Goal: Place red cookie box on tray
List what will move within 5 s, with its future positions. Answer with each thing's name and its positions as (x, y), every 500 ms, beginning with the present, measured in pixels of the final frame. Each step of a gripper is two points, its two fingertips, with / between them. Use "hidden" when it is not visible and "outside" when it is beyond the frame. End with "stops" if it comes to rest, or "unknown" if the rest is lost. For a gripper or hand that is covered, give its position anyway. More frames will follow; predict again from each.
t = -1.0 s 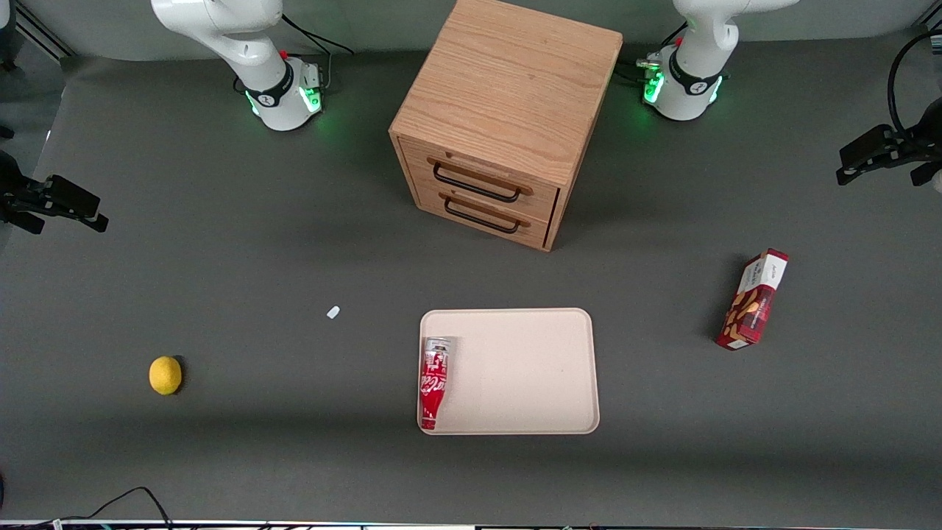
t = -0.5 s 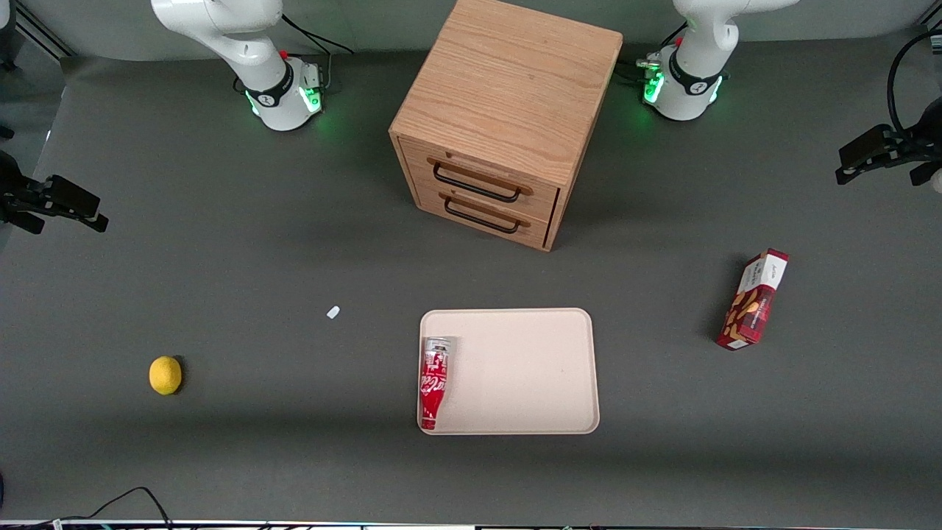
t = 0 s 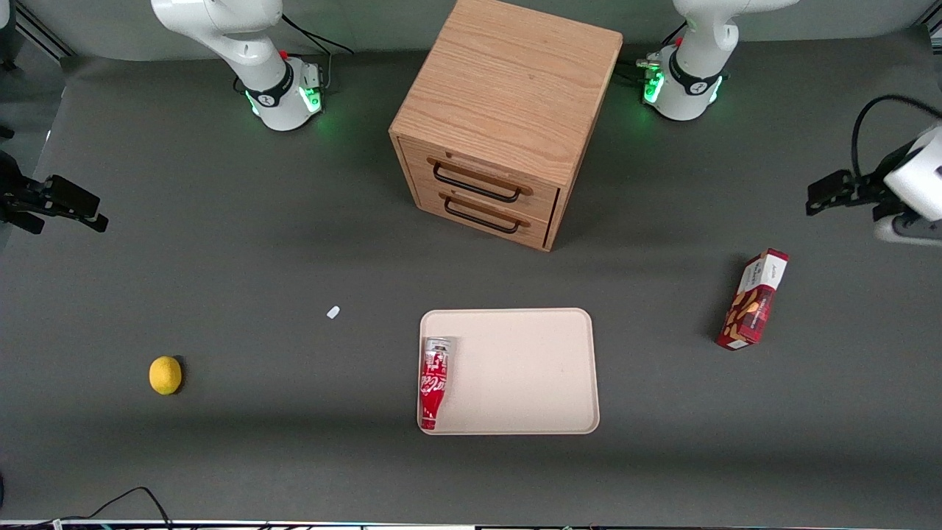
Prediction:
red cookie box: (752, 299) (752, 299) (752, 299) (753, 299) (759, 300) (765, 301) (789, 300) (787, 286) (679, 312) (613, 350) (589, 358)
gripper: (810, 210)/(872, 215) (773, 257)/(824, 272) (745, 279)/(791, 295) (730, 287)/(770, 303) (747, 298)/(759, 302) (752, 300)/(758, 303) (785, 302)/(792, 304) (785, 288)/(793, 290) (675, 315)/(683, 315) (606, 356)/(612, 355) (583, 362)/(589, 361)

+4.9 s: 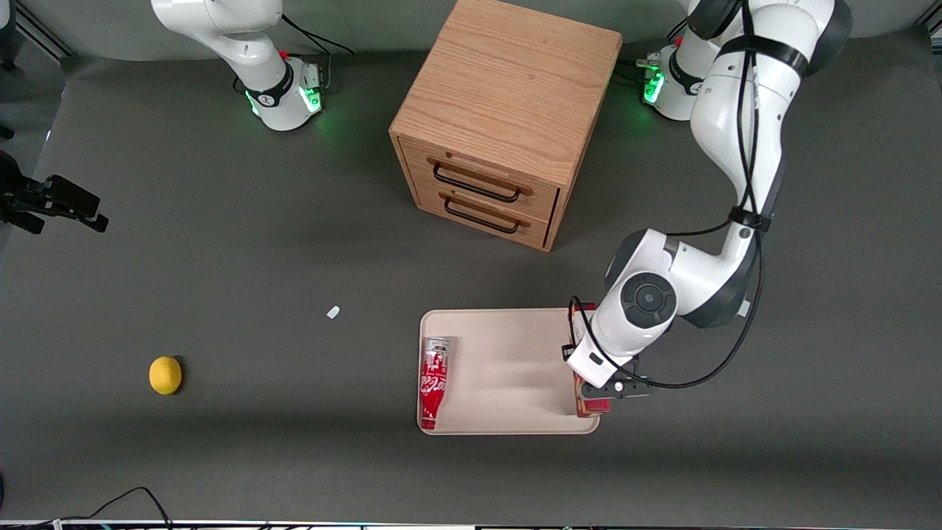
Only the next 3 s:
gripper: (585, 362)/(591, 361) (579, 362)/(585, 362) (573, 363)/(594, 362) (563, 365)/(605, 363) (609, 368)/(656, 359) (741, 311)/(795, 304) (811, 227)/(873, 224)

